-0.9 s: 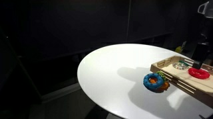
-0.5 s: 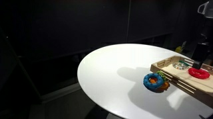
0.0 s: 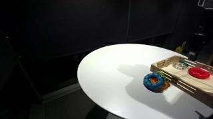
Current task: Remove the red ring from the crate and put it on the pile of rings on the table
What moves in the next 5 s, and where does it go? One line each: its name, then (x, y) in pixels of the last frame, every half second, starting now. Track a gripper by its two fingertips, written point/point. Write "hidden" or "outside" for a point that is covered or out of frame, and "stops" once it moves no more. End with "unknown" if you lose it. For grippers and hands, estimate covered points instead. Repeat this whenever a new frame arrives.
red ring: (199, 73) (199, 73) (199, 73) (199, 73) (199, 73) (199, 73) (199, 73) (199, 73) (199, 74) (195, 71) (189, 65)
black robot gripper: (191, 59)/(198, 57) (187, 44)/(195, 42) (191, 48)/(202, 47) (193, 53)/(205, 53) (193, 58)/(206, 59) (193, 63)/(207, 64) (190, 68)/(204, 69) (186, 71)/(200, 70) (188, 76)/(197, 73) (186, 74)/(192, 70) (181, 67)/(186, 64)

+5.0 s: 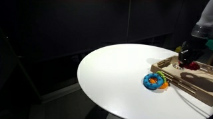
red ring: (189, 65) (180, 56) (175, 55) (174, 56) (171, 58) (165, 64) (160, 70) (158, 71) stops
black robot gripper: (181, 67)/(186, 64) (172, 58)/(177, 55) (167, 58)/(172, 55) (167, 58)/(172, 55) (164, 61)/(170, 57) (158, 67)/(163, 63) (153, 73)/(158, 69) (149, 73)/(159, 68) (151, 65)/(162, 60) (159, 54)/(170, 49) (166, 41)/(178, 38)

